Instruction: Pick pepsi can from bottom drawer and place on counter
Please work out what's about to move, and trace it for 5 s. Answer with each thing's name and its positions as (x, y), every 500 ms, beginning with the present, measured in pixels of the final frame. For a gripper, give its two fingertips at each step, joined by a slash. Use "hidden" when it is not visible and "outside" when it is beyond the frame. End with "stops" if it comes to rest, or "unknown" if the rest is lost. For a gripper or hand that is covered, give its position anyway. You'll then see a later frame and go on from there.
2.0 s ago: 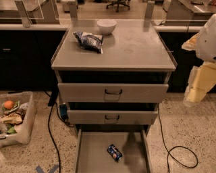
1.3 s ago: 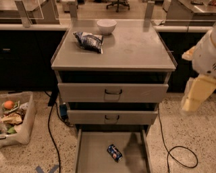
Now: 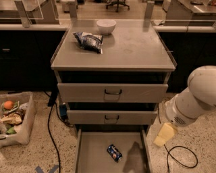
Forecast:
robot gripper: (157, 145)/(165, 104) (133, 146)/(146, 114) (125, 147)/(138, 117) (119, 153)/(134, 124) (114, 161)/(129, 138) (112, 156)/(128, 136) (111, 157)/(126, 137) (110, 159)/(124, 141) (110, 162)/(122, 145) (107, 166)/(120, 150) (104, 170)/(118, 155)

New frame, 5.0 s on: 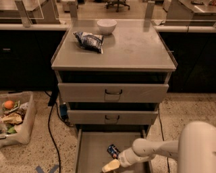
robot gripper: (104, 170)/(118, 155) (107, 172)/(120, 158) (106, 172)/(119, 158) (101, 171)/(115, 157) (98, 170)/(113, 155) (98, 169)/(112, 154) (98, 169)/(113, 154) (98, 166)/(112, 151) (99, 161)/(113, 148) (105, 151)/(117, 141) (107, 151)/(119, 141)

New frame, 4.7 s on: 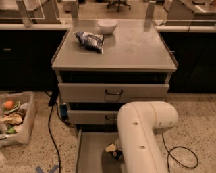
blue pepsi can: (115, 152) (115, 152) (114, 152) (114, 152) (114, 152) (113, 152) (113, 152) (112, 147) (113, 141) (115, 140) (114, 142)
robot gripper: (106, 150)/(118, 140) (108, 151)/(120, 142) (107, 153)/(119, 143) (106, 155)/(118, 144) (104, 158)/(117, 146) (108, 156)/(115, 148) (110, 155)/(115, 148) (109, 150)/(114, 143) (112, 145)/(116, 138) (114, 144)/(118, 137) (114, 147)/(118, 140)

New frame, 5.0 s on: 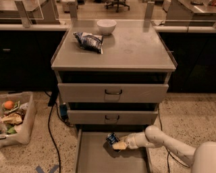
blue pepsi can: (114, 142) (120, 143) (127, 135) (131, 124) (132, 118) (133, 114) (133, 105) (133, 97) (132, 91) (132, 79) (130, 60)
robot gripper: (114, 147)/(118, 140) (120, 147)/(124, 140) (126, 140)/(129, 133) (130, 128)/(134, 122) (132, 122)/(135, 116) (132, 118)/(135, 112) (133, 110)/(136, 104) (133, 102)/(136, 96) (133, 96)/(136, 91) (134, 84)/(136, 79) (131, 66)/(133, 60)

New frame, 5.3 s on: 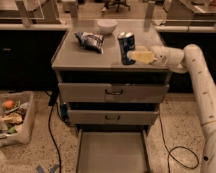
blue pepsi can: (127, 48) (131, 42) (131, 38) (123, 32) (122, 26) (123, 23) (123, 27) (122, 31) (120, 43) (113, 45) (106, 48)
robot gripper: (129, 55)/(131, 49) (132, 48)/(135, 42) (132, 45)/(135, 39) (124, 38)/(127, 32) (123, 33)/(126, 26) (123, 30)/(127, 23) (122, 32)/(126, 26) (121, 36)/(125, 30) (120, 48)/(124, 40) (113, 50)/(117, 42) (106, 53)/(110, 45)

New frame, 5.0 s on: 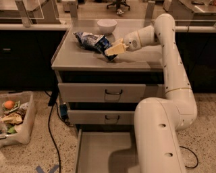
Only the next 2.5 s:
blue pepsi can: (106, 48) (106, 48) (106, 48) (101, 77) (88, 165) (88, 162)
robot gripper: (106, 53)/(110, 45) (106, 53)/(110, 45) (106, 53)/(110, 45) (107, 54)/(111, 45) (110, 58)/(114, 43) (110, 58)/(114, 43)

